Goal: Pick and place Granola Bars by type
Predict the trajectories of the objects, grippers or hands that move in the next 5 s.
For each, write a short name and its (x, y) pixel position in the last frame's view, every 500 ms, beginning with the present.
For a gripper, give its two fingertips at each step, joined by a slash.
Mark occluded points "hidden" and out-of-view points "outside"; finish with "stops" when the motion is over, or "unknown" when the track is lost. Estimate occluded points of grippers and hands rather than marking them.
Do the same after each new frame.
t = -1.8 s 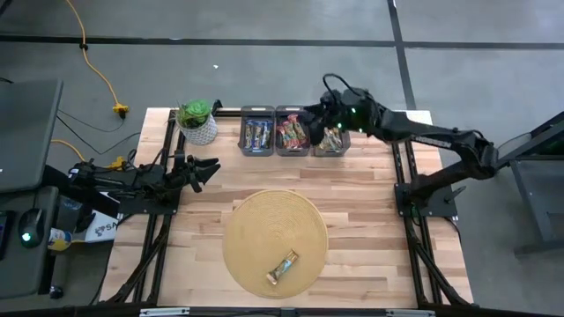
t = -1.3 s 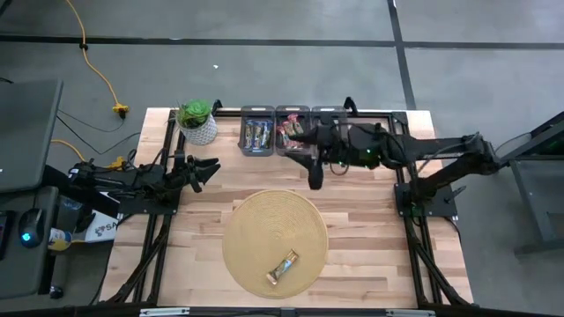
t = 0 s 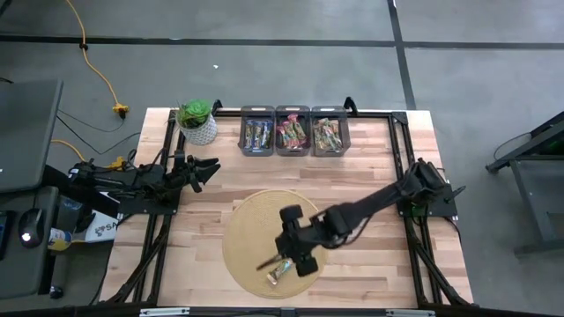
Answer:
gold-wrapped granola bar: (283, 267) (283, 267) (283, 267) (283, 267) (283, 267) (283, 267) (266, 263) (237, 257) (217, 215) (261, 157) (293, 135)
robot's right gripper: (284, 250)/(280, 237) (293, 270)/(286, 258) (289, 275)/(282, 264) (288, 273)/(280, 263) (287, 274)/(280, 264) (286, 275)/(281, 267) (282, 272)/(279, 268) (248, 263)/(246, 258) (212, 216)/(212, 211) (259, 164)/(260, 160) (329, 125)/(331, 123)

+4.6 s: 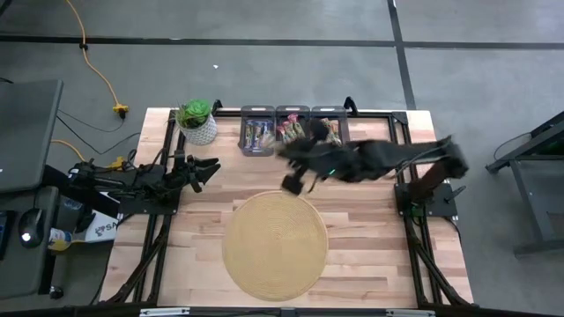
gold-wrapped granola bar: (273, 144) (299, 132) (324, 120) (331, 123) (328, 130) stops
robot's right gripper: (275, 152)/(276, 149) (334, 125)/(336, 123) (334, 120)/(336, 120) (321, 119)/(322, 118) (323, 122)/(325, 122) (325, 130)/(330, 129) (319, 125)/(328, 123) (323, 120)/(327, 117) (341, 142)/(341, 142) (348, 171)/(348, 171) (345, 182)/(345, 182)

